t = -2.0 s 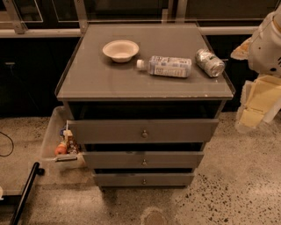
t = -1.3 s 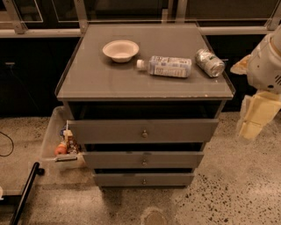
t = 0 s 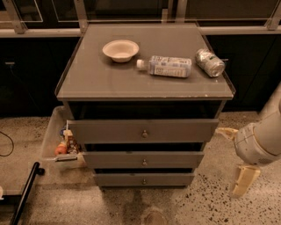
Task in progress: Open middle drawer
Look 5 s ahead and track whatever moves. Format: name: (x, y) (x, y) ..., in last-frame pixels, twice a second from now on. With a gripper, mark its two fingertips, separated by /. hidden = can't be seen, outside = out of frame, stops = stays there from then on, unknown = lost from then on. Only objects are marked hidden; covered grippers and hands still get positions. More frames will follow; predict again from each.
robot gripper: (216, 130)/(234, 196) (214, 132)/(231, 196) (209, 138)/(222, 194) (203, 142)/(214, 196) (197, 146)/(205, 197) (194, 147)/(200, 198) (188, 149)/(192, 196) (182, 148)/(185, 194) (178, 148)/(182, 192) (177, 147)/(180, 190) (174, 146)/(178, 187)

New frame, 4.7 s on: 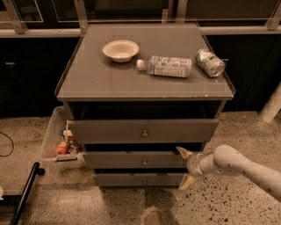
gray wooden drawer with knob: (143, 155) (143, 155) (143, 155) (143, 155) (143, 155) (143, 156) (143, 156) (143, 158) (143, 162) (143, 163) (143, 164)
robot gripper: (176, 147)/(180, 189) (173, 145)/(178, 186) (170, 144)/(176, 184) (168, 144)/(173, 180) (167, 148)/(169, 171) (167, 150)/(167, 165) (166, 151)/(168, 171) (167, 153)/(170, 175) (168, 159)/(169, 173) (168, 159)/(170, 178) (169, 160)/(171, 182)

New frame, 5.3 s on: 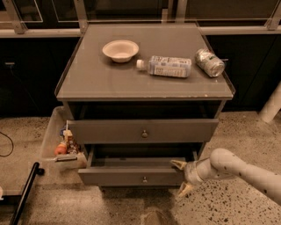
gray wooden drawer with knob: (143, 164) (143, 167) (143, 172) (143, 171) (143, 173) (142, 175) (142, 180) stops
robot gripper: (171, 161)/(178, 196) (172, 169)/(175, 194) (173, 177)/(174, 192) (173, 176)/(174, 192) (174, 180)/(175, 196) (176, 185)/(178, 202) (177, 194)/(180, 208) (178, 195)/(181, 210) (178, 195)/(184, 216) (179, 191)/(190, 222) (180, 180)/(200, 223)

